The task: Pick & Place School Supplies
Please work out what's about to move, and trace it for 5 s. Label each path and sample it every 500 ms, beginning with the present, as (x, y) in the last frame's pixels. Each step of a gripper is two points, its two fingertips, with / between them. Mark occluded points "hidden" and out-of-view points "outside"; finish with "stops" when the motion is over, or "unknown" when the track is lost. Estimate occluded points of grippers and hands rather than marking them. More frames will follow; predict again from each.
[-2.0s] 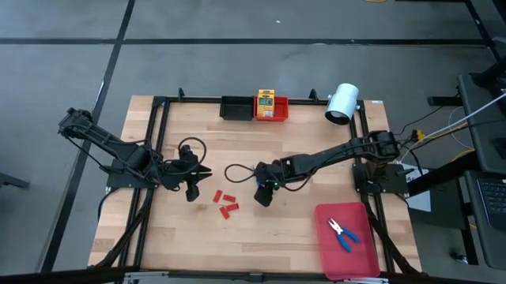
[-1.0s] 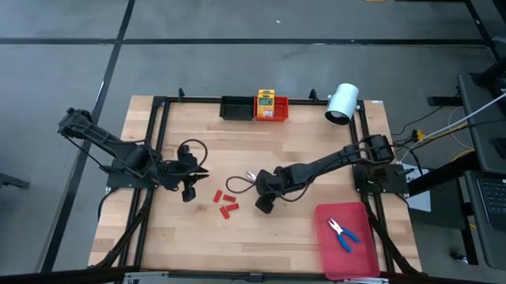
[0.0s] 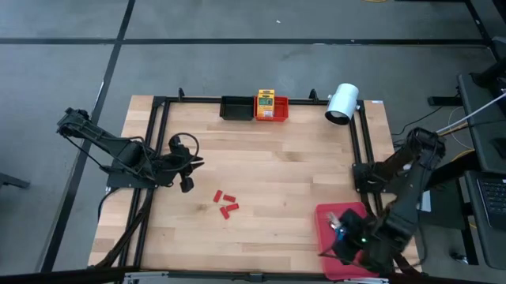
robot's left gripper: (203, 159)/(204, 162) (203, 158)/(205, 161) (204, 158)/(205, 161) (204, 158)/(205, 161) (204, 159)/(205, 162) (196, 190)/(196, 194) (209, 191)/(214, 193) (215, 196)/(223, 198) (219, 194)/(226, 196) (212, 191)/(220, 194) (213, 191)/(219, 194)
robot's right gripper: (343, 243)/(344, 242) (346, 248)/(347, 247) (344, 241)/(345, 240) (343, 244)/(347, 241) (328, 243)/(333, 239) (282, 220)/(285, 214) (260, 188)/(263, 182) (269, 193)/(271, 185) (279, 191)/(281, 184) stops

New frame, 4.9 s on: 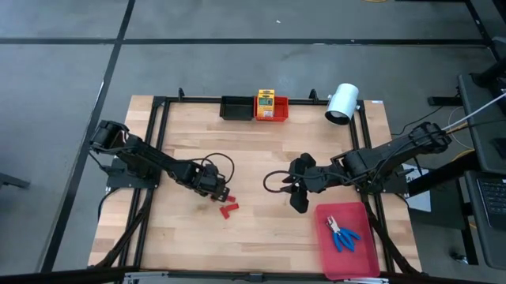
small red block: (216, 196) (216, 196) hidden hidden hidden (228, 179) (246, 133) hidden (231, 105) stops
robot's left gripper: (212, 191)/(219, 194) (217, 193)/(223, 196) (215, 195)/(221, 198) (213, 194)/(218, 197) (209, 193)/(215, 196) (212, 192)/(212, 192) (249, 132)/(249, 132) (230, 98)/(231, 98) (231, 103)/(231, 103) stops
robot's right gripper: (281, 189)/(283, 182) (281, 190)/(284, 183) (282, 190)/(284, 183) (282, 190)/(284, 183) (282, 190)/(285, 183) (282, 189)/(285, 182) (283, 186)/(286, 179) (283, 184)/(286, 177) (287, 181)/(291, 175) stops

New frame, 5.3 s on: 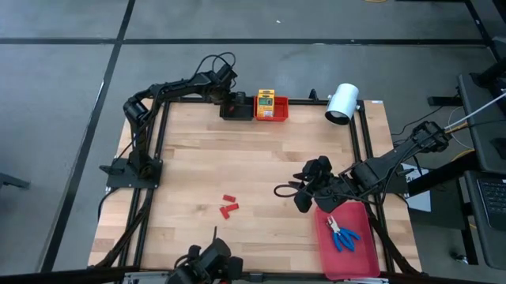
small red block: (229, 198) (229, 198) (229, 198) (229, 198) (229, 198) (229, 199) (229, 198) (229, 193) (232, 183) (242, 140) (238, 106)
robot's left gripper: (229, 104)/(236, 104) (237, 105)/(243, 107) (222, 178)/(220, 184) (229, 194)/(228, 201) (229, 194)/(228, 201) (230, 197)/(229, 204) (230, 196)/(228, 202) (230, 191)/(229, 198) (230, 190)/(230, 193) (243, 142)/(244, 143) (237, 110)/(238, 111)

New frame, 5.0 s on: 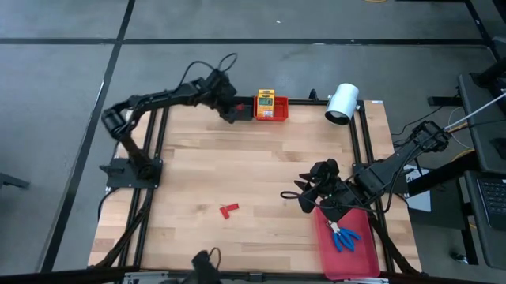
robot's left gripper: (237, 110)/(238, 111) (232, 109)/(232, 109) (233, 108)/(234, 108) (236, 106)/(237, 110) (233, 126)/(234, 129) (228, 187)/(228, 192) (232, 198)/(232, 204) (232, 206)/(232, 213) (233, 207)/(233, 213) (234, 205)/(234, 211) (233, 197)/(233, 203)

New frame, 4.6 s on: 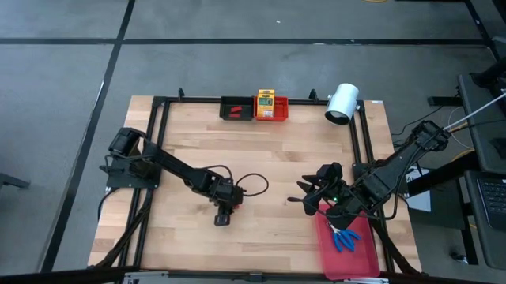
small red block: (233, 207) (233, 203) (233, 199) (232, 197) (230, 196) (234, 192) (238, 189) stops
robot's left gripper: (235, 204)/(234, 210) (233, 195)/(233, 201) (232, 199)/(232, 201) (232, 197)/(232, 197) (232, 195)/(232, 195) (234, 187)/(234, 187) (234, 191)/(234, 195) (238, 191)/(237, 199) (240, 188)/(239, 195) stops

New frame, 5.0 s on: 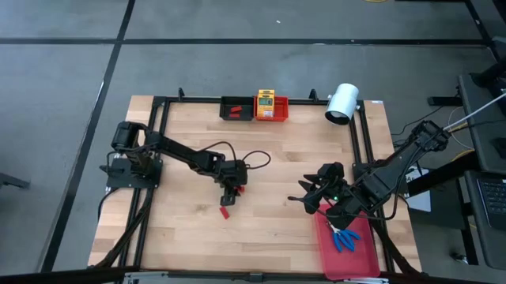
small red block: (239, 189) (237, 186) (237, 185) (238, 172) hidden (236, 106) (236, 106) (238, 108) (241, 110) stops
robot's left gripper: (240, 187)/(240, 194) (239, 183)/(238, 189) (238, 184)/(238, 189) (236, 185)/(236, 186) (246, 111)/(246, 112) (242, 106)/(243, 107) (237, 107)/(237, 108) (239, 103)/(240, 106) (239, 103)/(240, 107) (230, 147)/(230, 149) (234, 197)/(232, 201)

